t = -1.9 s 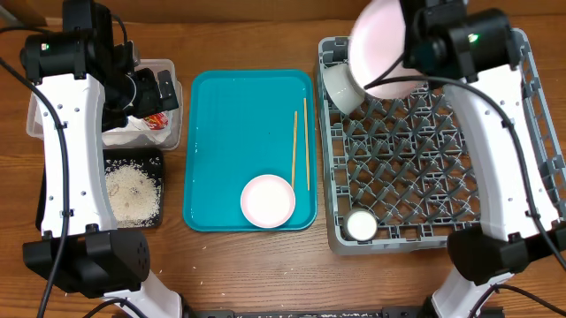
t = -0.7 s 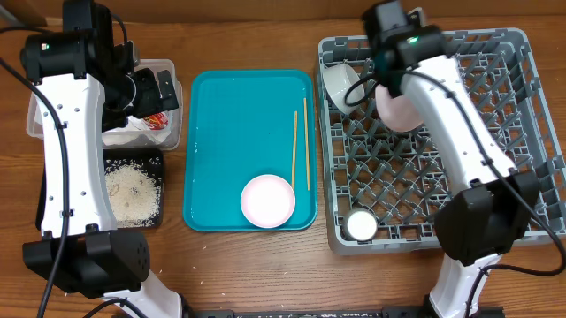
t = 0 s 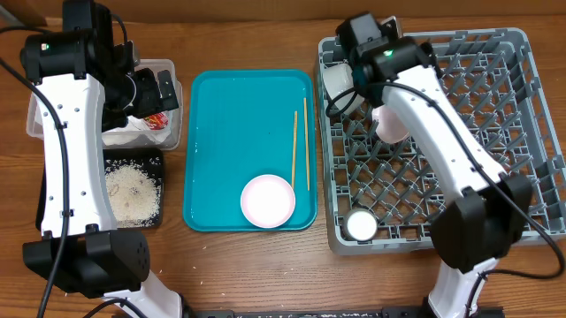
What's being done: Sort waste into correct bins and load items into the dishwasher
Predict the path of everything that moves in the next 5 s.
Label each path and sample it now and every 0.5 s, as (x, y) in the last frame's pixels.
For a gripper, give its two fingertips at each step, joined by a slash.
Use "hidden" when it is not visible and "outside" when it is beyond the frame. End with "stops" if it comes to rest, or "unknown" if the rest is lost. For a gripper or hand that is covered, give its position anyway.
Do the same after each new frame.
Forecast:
small pink bowl: (268, 201) (268, 201) (268, 201) (268, 201) (270, 200) (272, 199) (273, 200) (293, 170) hidden (372, 85) (375, 104)
robot's right gripper: (393, 82)/(434, 63) (311, 101)/(338, 94) (291, 178)/(312, 175) (291, 186)/(306, 184) (292, 187)/(299, 186) (292, 192)/(301, 190) (294, 196)/(294, 196) (309, 160)/(309, 160) (391, 112)/(391, 112) (394, 89)/(394, 89) (402, 108)/(403, 108)

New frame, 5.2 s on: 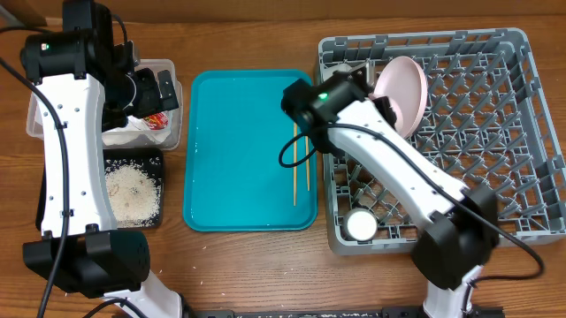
small pink bowl: (377, 113) (378, 118) (435, 85) (460, 62) (412, 94) (389, 126) (386, 128) (383, 124) (382, 132) stops
robot's right gripper: (395, 118)/(395, 118) (395, 119)/(395, 119) (457, 94)/(457, 94) (500, 69)/(501, 69) (428, 106)/(428, 106) (404, 135)/(405, 135) (404, 132)/(404, 132) (397, 120)/(398, 120) (399, 134)/(399, 134) (400, 128)/(400, 128) (398, 124)/(398, 124)

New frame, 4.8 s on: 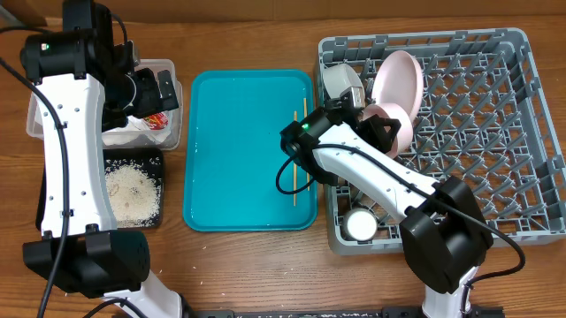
small pink bowl: (388, 129) (374, 135) (359, 141) (353, 146) (351, 152) (350, 158) stops
robot's right gripper: (400, 124)/(400, 124) (394, 129)/(394, 129) (369, 153)/(389, 139) (349, 149)/(384, 131) (292, 142)/(336, 132) (252, 148)/(286, 141) (290, 131)/(315, 131) (283, 134)/(304, 134) (286, 139)/(303, 140) (287, 150)/(287, 150) (285, 148)/(286, 148)

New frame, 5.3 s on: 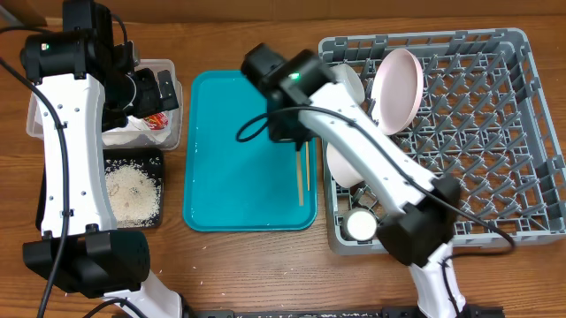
wooden chopstick: (298, 152) (362, 149) (390, 164) (384, 172) stops
wooden chopstick: (307, 144) (307, 144) (307, 144) (307, 144) (307, 144) (307, 144) (305, 144) (299, 144) (294, 145) (303, 143) (343, 137)
robot's right gripper: (304, 132)/(304, 132) (350, 121)/(350, 121) (395, 149)/(395, 149) (391, 156)/(406, 153) (302, 123)/(332, 115) (283, 138)/(308, 131) (287, 148)/(310, 140) (288, 163)/(309, 155) (296, 164)/(298, 163) (296, 149)/(296, 149) (355, 109)/(356, 109)

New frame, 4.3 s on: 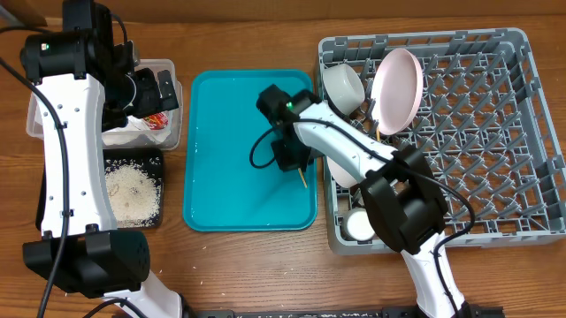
wooden chopstick: (290, 145) (330, 139) (369, 133) (383, 133) (378, 135) stops
robot's right gripper: (299, 163)/(299, 162) (319, 123)/(319, 123) (398, 127)/(399, 127) (391, 141)/(409, 140) (382, 134)/(434, 135) (407, 148)/(467, 151) (452, 119)/(513, 123) (413, 170)/(460, 166) (404, 180)/(448, 175) stops

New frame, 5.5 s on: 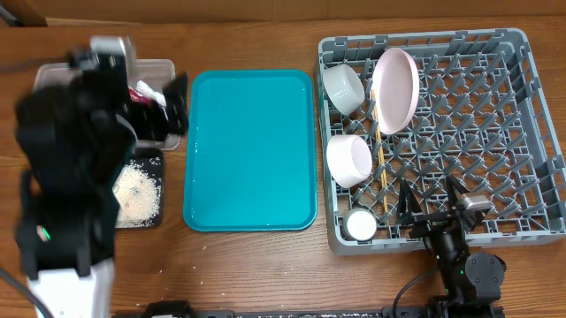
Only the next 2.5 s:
robot's left gripper: (123, 72)/(183, 77) (155, 150)/(207, 160) (155, 180)/(204, 183) (155, 186)/(203, 188) stops

